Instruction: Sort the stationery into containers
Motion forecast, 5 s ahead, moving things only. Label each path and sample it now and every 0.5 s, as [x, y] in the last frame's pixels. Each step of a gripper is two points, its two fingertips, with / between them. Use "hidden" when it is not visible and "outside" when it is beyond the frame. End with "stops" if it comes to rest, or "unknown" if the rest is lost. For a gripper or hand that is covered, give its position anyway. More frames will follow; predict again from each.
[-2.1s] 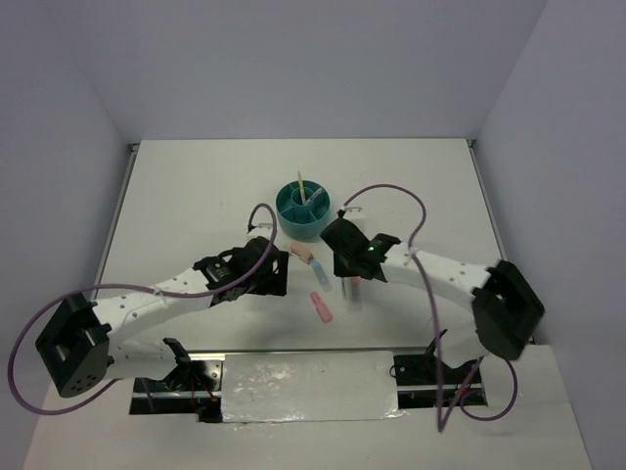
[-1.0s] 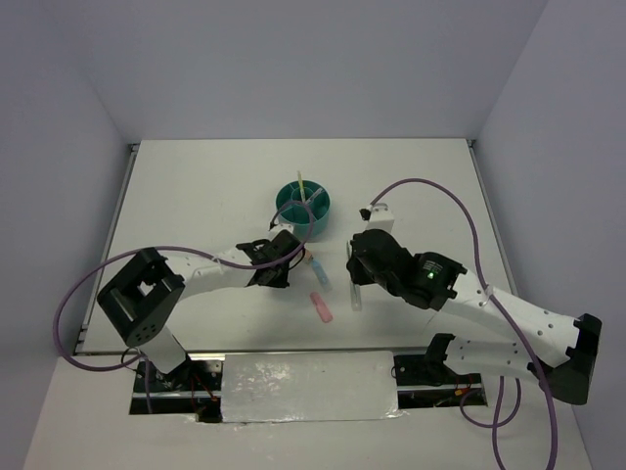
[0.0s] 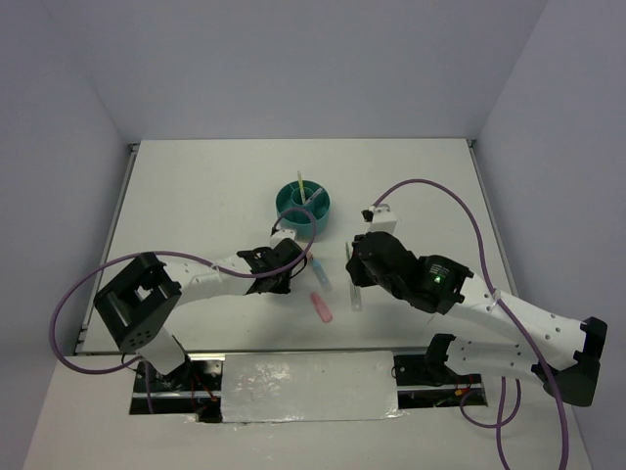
thin green pen: [350, 271] [346, 267] [312, 277] [294, 277] [289, 276] [290, 273] [291, 270] [286, 265] [284, 259] [282, 256] [275, 253]
robot's left gripper: [274, 285]/[284, 286] [277, 287]/[279, 287] [277, 228]/[280, 228] [277, 227]/[279, 228] [277, 227]/[278, 227] [276, 227]/[278, 227] [278, 228]/[280, 228] [277, 229]/[279, 229] [275, 222]/[279, 223] [282, 231]/[284, 232] [276, 230]/[278, 232]
robot's right gripper: [348, 265]/[351, 265] [343, 261]/[346, 260] [306, 272]/[309, 271] [286, 267]/[288, 265] [284, 271]/[286, 269] [286, 268]/[288, 266] [286, 264]/[288, 263] [283, 255]/[285, 254] [280, 249]/[282, 247] [276, 248]/[278, 246] [265, 260]/[271, 251]

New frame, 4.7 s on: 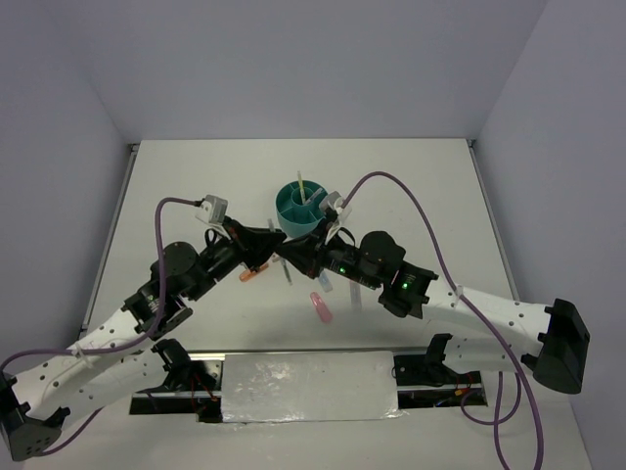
thin green pen: [281, 255] [273, 252] [274, 252] [274, 250] [273, 245] [275, 242] [284, 200] [293, 184] [297, 183] [296, 193] [294, 191]
robot's left gripper: [282, 232]/[284, 233] [275, 229]/[278, 231] [261, 212]/[282, 223] [269, 219]/[273, 220] [268, 212]/[269, 212] [264, 219]/[268, 220] [197, 166]/[232, 163] [221, 230]/[255, 240] [228, 237]/[260, 248] [214, 245]/[248, 252] [222, 263]/[260, 261]
robot's right gripper: [276, 248]/[278, 246] [265, 258]/[265, 257] [265, 259]/[266, 257] [267, 260]/[268, 258] [262, 245]/[264, 242] [264, 253]/[265, 250] [283, 192]/[286, 190] [291, 176]/[293, 174] [291, 185]/[299, 181] [292, 190]/[312, 180] [340, 236]/[363, 238]

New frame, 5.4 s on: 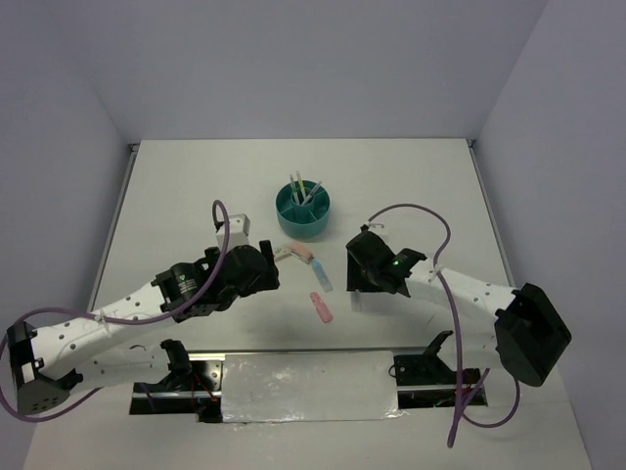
orange highlighter with clear body: [355, 292] [355, 292] [399, 259] [438, 257] [436, 262] [431, 261] [422, 255] stops
orange highlighter cap: hidden hidden [353, 258] hidden hidden hidden hidden hidden hidden [282, 301] [282, 301]
robot's left gripper: [241, 274]/[277, 270] [249, 274]/[285, 271] [308, 244]/[343, 245] [335, 258]/[358, 262] [339, 256]/[355, 260] [325, 265]/[332, 272] [294, 295]/[298, 304] [281, 293]/[284, 302] [278, 289]/[286, 306] [258, 255]/[293, 262] [272, 305]/[298, 284]
robot's right gripper: [349, 285]/[368, 285] [352, 293]/[360, 293] [393, 254]/[403, 256] [432, 260]/[442, 263] [430, 265]/[440, 266] [422, 263]/[432, 264] [413, 256]/[423, 255] stops

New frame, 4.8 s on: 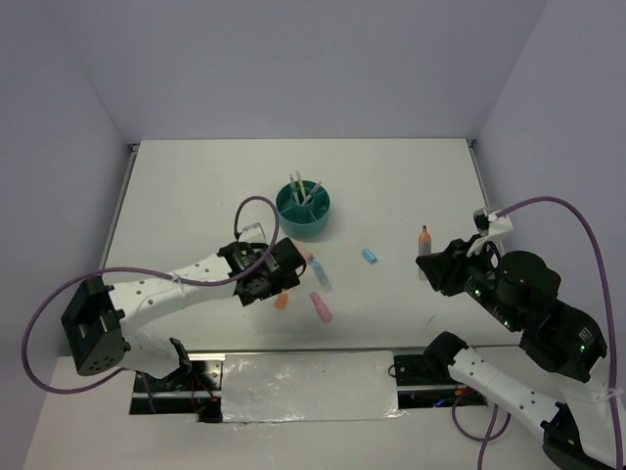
orange highlighter with clear body: [424, 253] [428, 255] [426, 256] [420, 257] [417, 257] [417, 257] [416, 255] [414, 255] [411, 256] [409, 259] [407, 260]
orange highlighter cap: [282, 301] [282, 301] [282, 302] [282, 304] [282, 304] [273, 285] [276, 295] [278, 303] hidden hidden hidden
robot's left gripper: [256, 295]/[289, 280] [269, 310]/[292, 289] [268, 305]/[288, 284] [270, 308]/[288, 288] [274, 306]/[286, 292] [263, 278]/[283, 277] [273, 284]/[295, 293] [254, 270]/[287, 268] [255, 321]/[283, 298] [259, 314]/[284, 292] [261, 311]/[283, 290]
robot's right gripper: [416, 255]/[425, 253] [418, 258]/[428, 255] [420, 259]/[429, 256] [412, 260]/[421, 257] [410, 259]/[419, 256] [410, 259]/[419, 256] [410, 259]/[419, 256] [407, 257]/[416, 254] [403, 259]/[411, 256] [402, 262]/[410, 258] [400, 264]/[408, 260]

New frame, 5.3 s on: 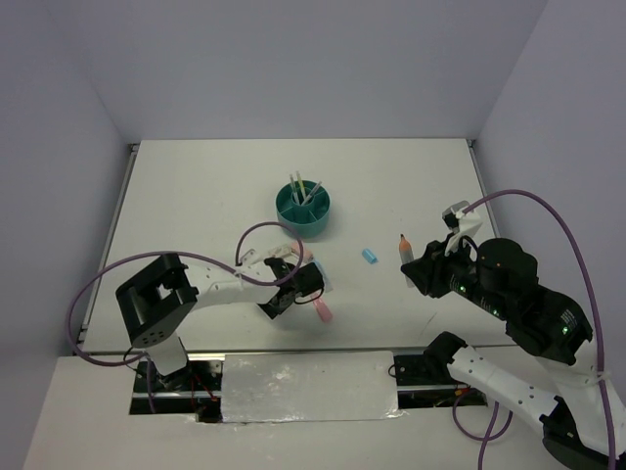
orange highlighter with clear body: [406, 260] [404, 263] [354, 291] [331, 285] [339, 271] [342, 263] [347, 255] [346, 255] [344, 251] [343, 263] [343, 280]
orange highlighter cap: hidden hidden [306, 245] [335, 236] [338, 236] [342, 238] [350, 233] [347, 236] [341, 230] [342, 244] [343, 263]
robot's left gripper: [272, 308]/[283, 297] [278, 301]/[283, 296] [305, 248]/[310, 245] [335, 235]/[339, 237] [337, 234]/[342, 236] [342, 237]/[347, 240] [352, 233]/[356, 238] [347, 237]/[352, 245] [348, 241]/[355, 251] [347, 244]/[352, 250] [347, 266]/[349, 276]
robot's right gripper: [400, 264]/[409, 260] [399, 267]/[407, 263] [351, 296]/[355, 292] [327, 292]/[330, 289] [333, 274]/[337, 271] [335, 268]/[340, 264] [339, 259]/[345, 253] [341, 264]/[346, 257] [337, 258]/[342, 250] [337, 261]/[342, 252] [336, 303]/[339, 271]

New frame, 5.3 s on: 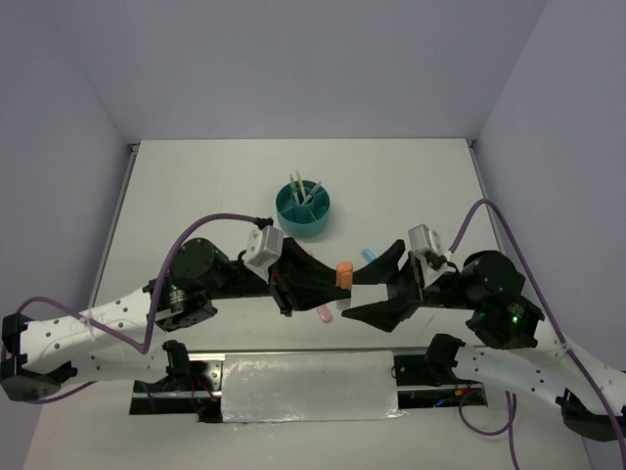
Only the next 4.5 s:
orange highlighter with clear body: [343, 290] [343, 288] [348, 277] [334, 282] [324, 286] [325, 278] [326, 269] [327, 260] [329, 229] [332, 194]
orange highlighter cap: [344, 274] [345, 273] [351, 265] [333, 270] [322, 274] [323, 268] [322, 261] [323, 256] [330, 222] [336, 182]
robot's left gripper: [351, 282]/[351, 293] [351, 282]/[351, 293] [340, 263]/[348, 303] [315, 235]/[328, 278] [324, 240]/[336, 274] [335, 252]/[338, 262] [336, 251]/[338, 261] [336, 236]/[341, 244] [277, 200]/[311, 214] [203, 232]/[239, 235]
robot's right gripper: [338, 310]/[336, 278] [327, 300]/[326, 292] [330, 289]/[330, 281] [320, 295]/[320, 288] [315, 303]/[315, 295] [316, 293]/[316, 285] [322, 284]/[321, 276] [306, 279]/[305, 272] [295, 247]/[297, 241] [328, 197]/[332, 196]

